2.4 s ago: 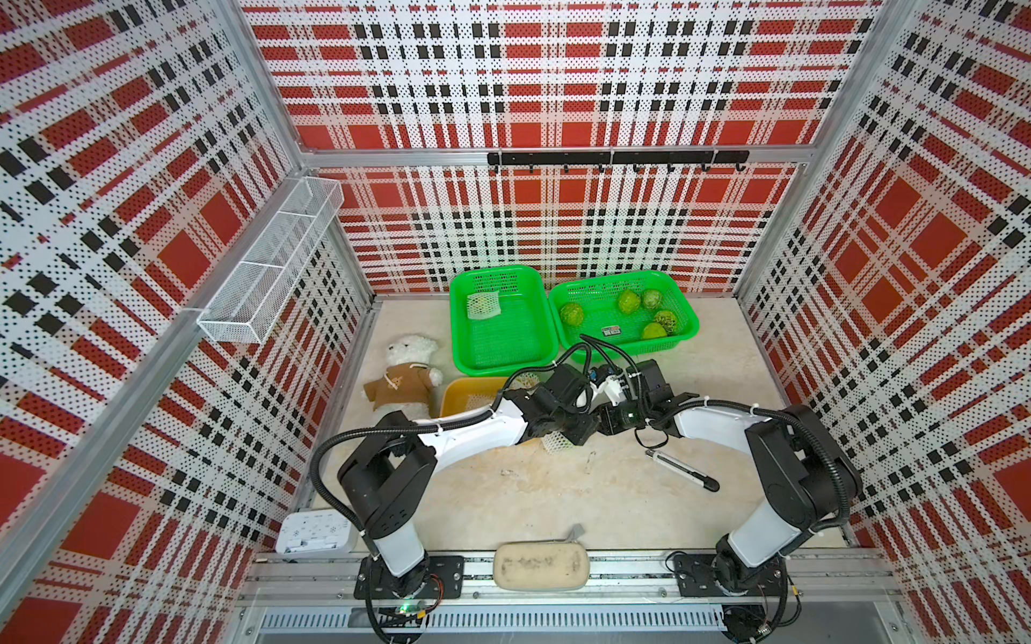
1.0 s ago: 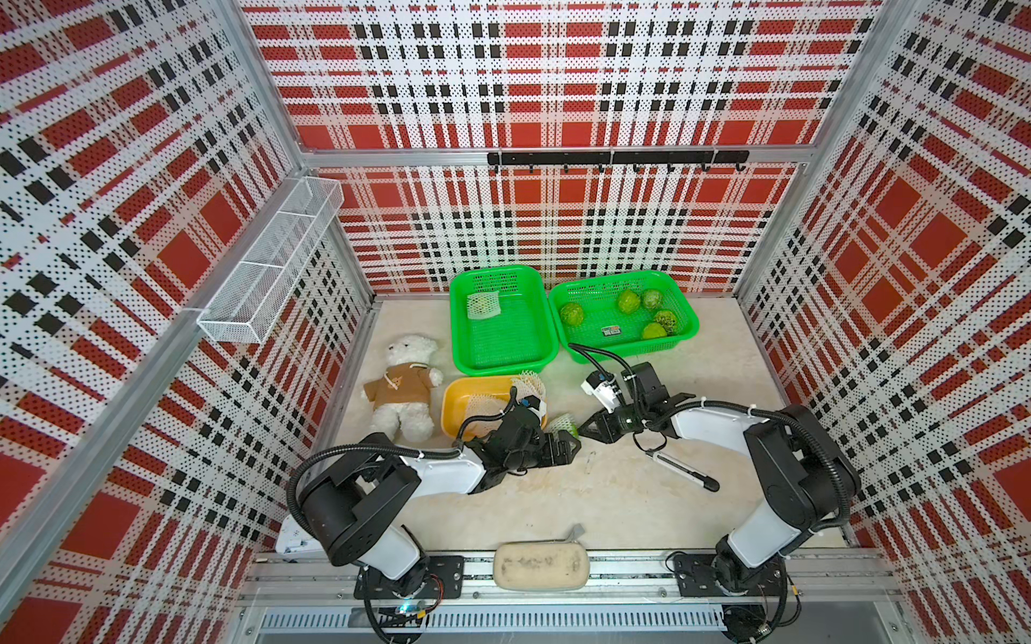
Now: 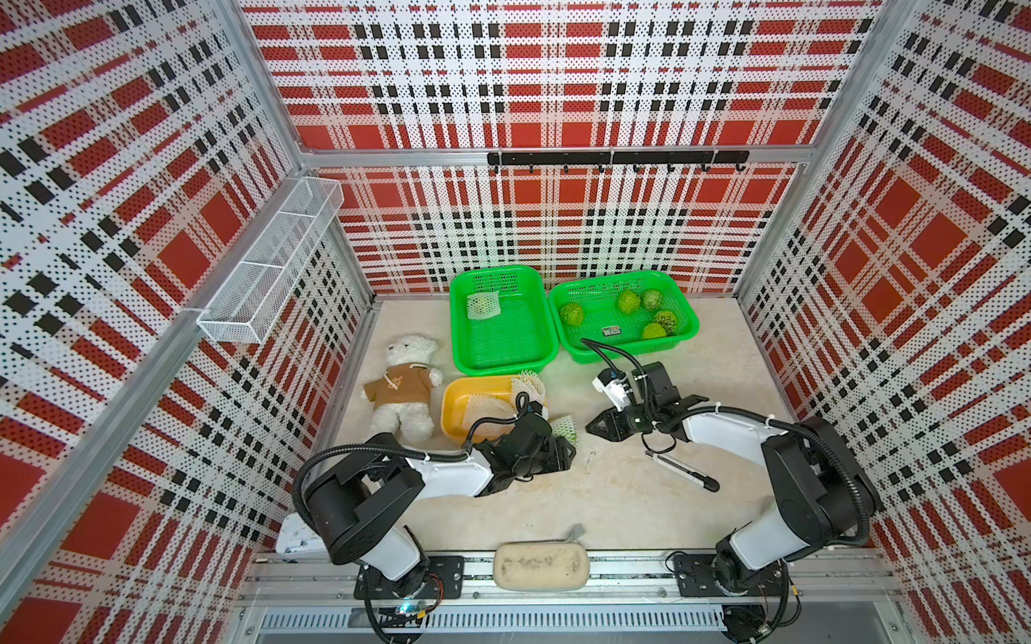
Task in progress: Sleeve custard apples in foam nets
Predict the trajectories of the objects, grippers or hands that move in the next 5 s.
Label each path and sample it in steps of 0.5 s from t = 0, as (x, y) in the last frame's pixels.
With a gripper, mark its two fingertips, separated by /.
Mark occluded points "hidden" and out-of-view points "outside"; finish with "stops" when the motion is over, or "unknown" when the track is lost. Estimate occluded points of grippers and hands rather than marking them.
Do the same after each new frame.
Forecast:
green custard apple: (562, 431) (570, 435) (572, 435) (570, 435) (570, 436) hidden hidden hidden hidden (535, 359) hidden
white foam net: (562, 431) (570, 435) (572, 435) (570, 435) (570, 436) hidden hidden hidden hidden (535, 359) hidden
robot's left gripper: (552, 455)/(574, 451) (547, 471)/(585, 476) (546, 450)/(585, 453) (535, 458)/(574, 457) (539, 460)/(577, 461) (548, 451)/(588, 460) (549, 446)/(588, 466) (549, 454)/(580, 474) (555, 440)/(579, 454) (517, 366)/(541, 369) (499, 327)/(519, 328)
robot's right gripper: (586, 430)/(592, 428) (587, 426)/(595, 423) (588, 424)/(597, 421) (564, 408)/(569, 404) (572, 449)/(577, 445) (585, 440)/(592, 438) (606, 427)/(615, 426) (604, 428)/(627, 424) (611, 410)/(639, 406) (613, 391)/(641, 381) (611, 393)/(638, 383)

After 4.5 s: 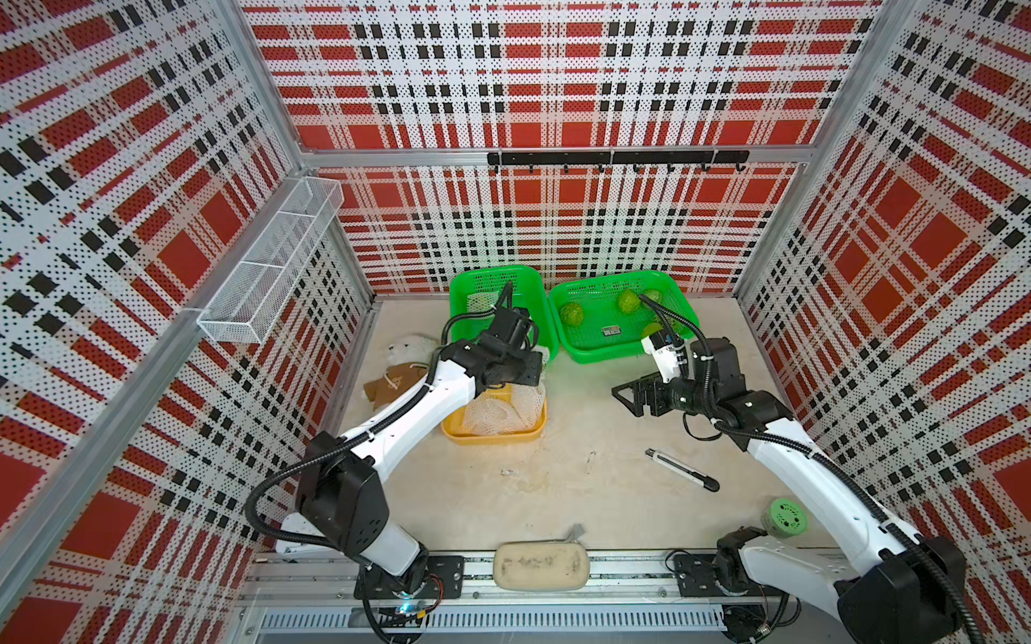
green custard apple: (535, 359) hidden hidden hidden hidden hidden (478, 328) stops
white foam net: (535, 359) hidden hidden hidden hidden hidden (478, 328) stops
green custard apple: (628, 301) (628, 301) hidden hidden hidden hidden hidden hidden (614, 332) (601, 422) (602, 433)
robot's left gripper: (517, 366)/(541, 369) (499, 327)/(519, 328) (471, 324)/(496, 323) (464, 334)/(500, 330) (481, 348)/(520, 348) (490, 385)/(529, 389) (486, 416)/(526, 419) (462, 409)/(501, 403) (481, 407)/(511, 405) (501, 418)/(526, 422) (505, 414)/(519, 418)
robot's right gripper: (613, 391)/(641, 381) (611, 393)/(638, 383) (593, 352)/(621, 348) (594, 311)/(626, 313) (614, 290)/(646, 295) (611, 292)/(640, 299) (612, 294)/(632, 302) (607, 299)/(624, 305) (602, 318)/(621, 319) (590, 422)/(610, 416) (591, 436)/(614, 429)

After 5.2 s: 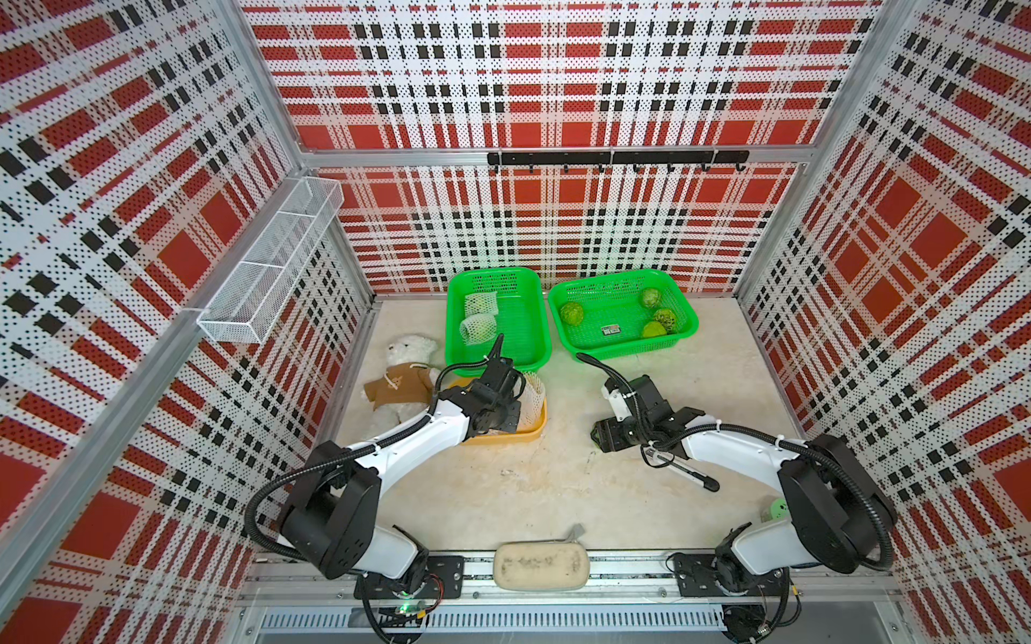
white foam net: (525, 398) (520, 394) (524, 386) (547, 394) (558, 397) (564, 402) (564, 395) (574, 402) (590, 424) (597, 428) (599, 430)
robot's left gripper: (501, 412)/(508, 413) (500, 396)/(502, 397) (510, 394)/(511, 395) (538, 409)/(539, 411) (536, 407)/(537, 409) (538, 414)/(538, 416) (538, 404)/(539, 406) (568, 401)/(569, 403) (587, 428)/(588, 429) (608, 427)/(609, 429) (574, 418)/(575, 419)
robot's right gripper: (592, 436)/(616, 429) (582, 412)/(609, 401) (573, 396)/(585, 387) (580, 389)/(580, 387) (577, 399)/(576, 396) (569, 409)/(560, 394) (585, 409)/(588, 392) (624, 419)/(661, 414) (629, 441)/(666, 436) (626, 437)/(661, 430) (623, 433)/(657, 425)

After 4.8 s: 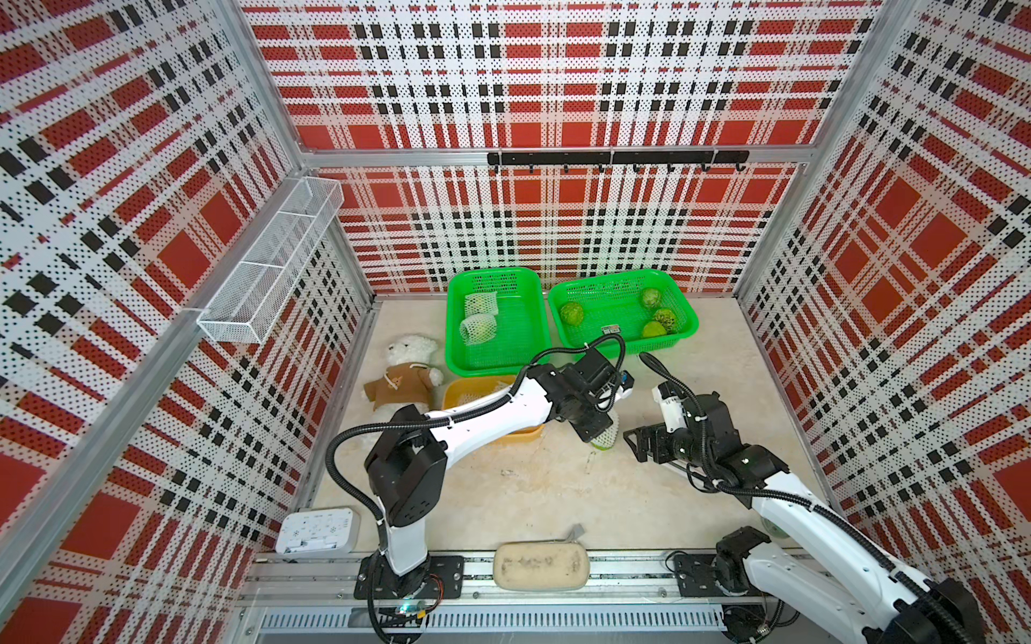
green custard apple: (603, 435) (603, 435) (603, 435) (603, 435) (603, 435) (603, 435) (599, 428) (590, 416) (588, 426) (599, 438) hidden
robot's left gripper: (597, 422)/(598, 424) (581, 426)/(582, 427) (603, 420)/(604, 421) (604, 428)/(605, 429) (598, 431)/(599, 432) (601, 431)/(602, 432) (588, 411)/(614, 435) (575, 382)/(592, 412) (593, 410)/(601, 458) (599, 418)/(604, 459) (599, 419)/(605, 446)
robot's right gripper: (625, 435)/(660, 427) (621, 433)/(655, 424) (622, 438)/(655, 429) (606, 448)/(636, 435) (594, 452)/(623, 434) (588, 443)/(611, 426) (588, 443)/(606, 428) (581, 436)/(595, 421) (587, 438)/(595, 433) (598, 434)/(602, 441) (597, 421)/(603, 431)

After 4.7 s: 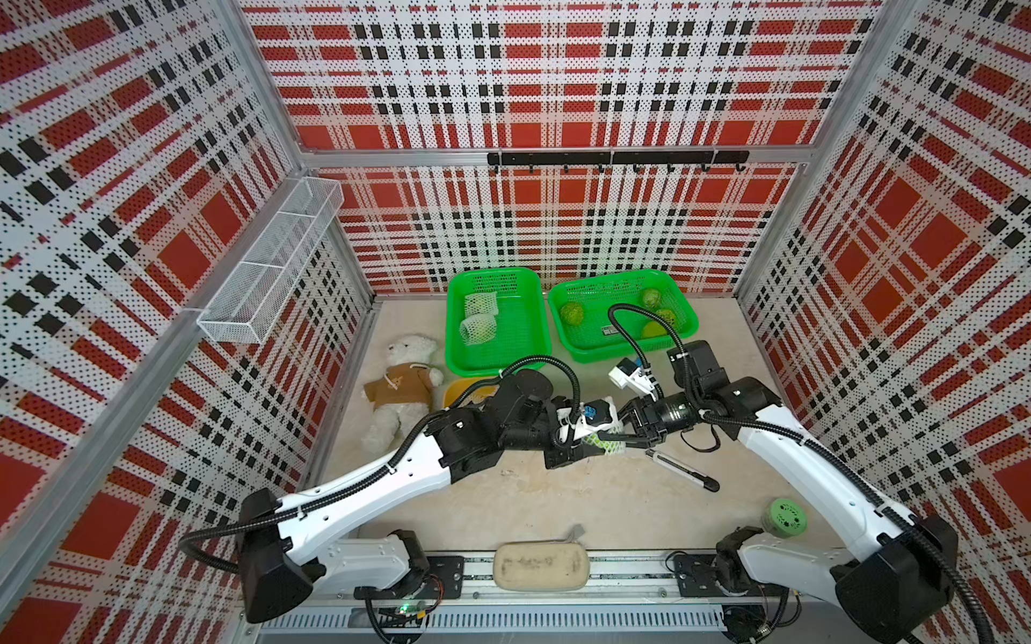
green custard apple: (606, 440) hidden hidden hidden (474, 353) stops
white foam net: (606, 440) hidden hidden hidden (474, 353) stops
green custard apple: (572, 314) (572, 314) (572, 314) (572, 314) (572, 314) (572, 314) (572, 314) (578, 312) (585, 310) (593, 308) (598, 349)
robot's left gripper: (601, 424)/(605, 451) (585, 396)/(596, 419) (534, 332)/(553, 339) (490, 345)/(510, 345) (470, 357)/(488, 353) (466, 357)/(500, 349) (466, 348)/(502, 338) (473, 372)/(511, 367) (505, 395)/(539, 402) (543, 380)/(562, 393) (540, 384)/(556, 396)
robot's right gripper: (599, 434)/(603, 440) (610, 404)/(618, 414) (623, 386)/(648, 390) (623, 375)/(651, 377) (610, 359)/(634, 363) (584, 320)/(614, 323) (569, 312)/(598, 315) (560, 308)/(587, 313) (566, 311)/(582, 313) (584, 306)/(601, 307) (604, 383)/(623, 380)

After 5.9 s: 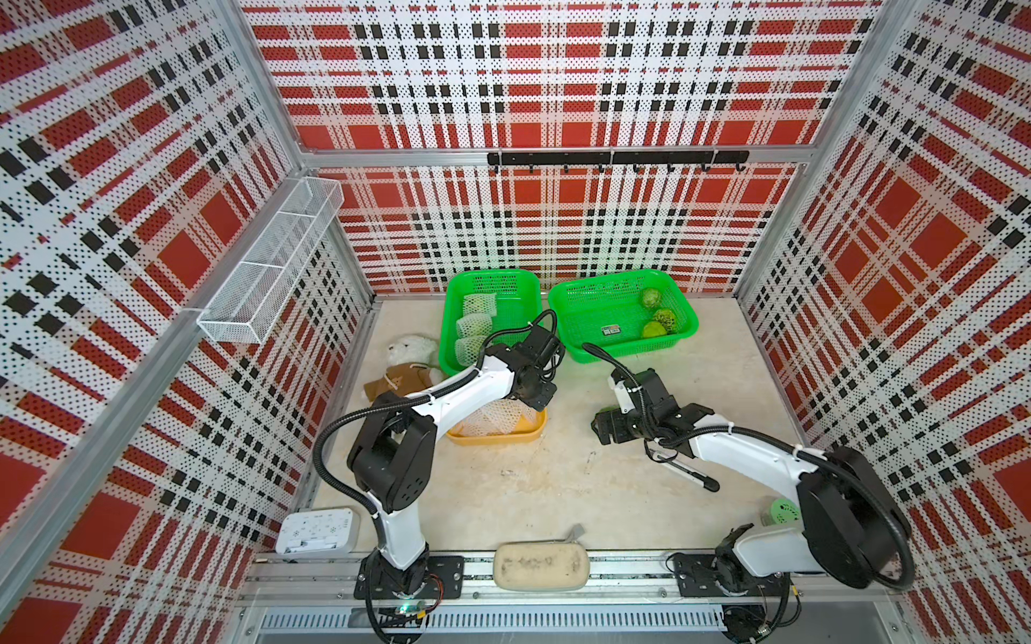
white foam net: (527, 396) (527, 362) (541, 355) (561, 366) (562, 371) (563, 375) (566, 378) (573, 385) (596, 413) (603, 421) (607, 421)
robot's left gripper: (537, 395)/(538, 396) (538, 365)/(539, 366) (539, 356)/(539, 358) (539, 365)/(539, 367) (542, 367)/(542, 369) (547, 370)/(547, 372) (547, 371)/(547, 373) (559, 371)/(559, 372) (606, 397)/(607, 398) (610, 414)/(611, 415) (616, 417)/(617, 418)
robot's right gripper: (592, 426)/(625, 418) (589, 393)/(610, 384) (588, 377)/(589, 371) (594, 371)/(593, 370) (585, 377)/(584, 375) (567, 381)/(565, 379) (564, 390)/(560, 370) (622, 388)/(644, 382) (638, 406)/(672, 401) (645, 414)/(682, 410) (639, 416)/(675, 411)

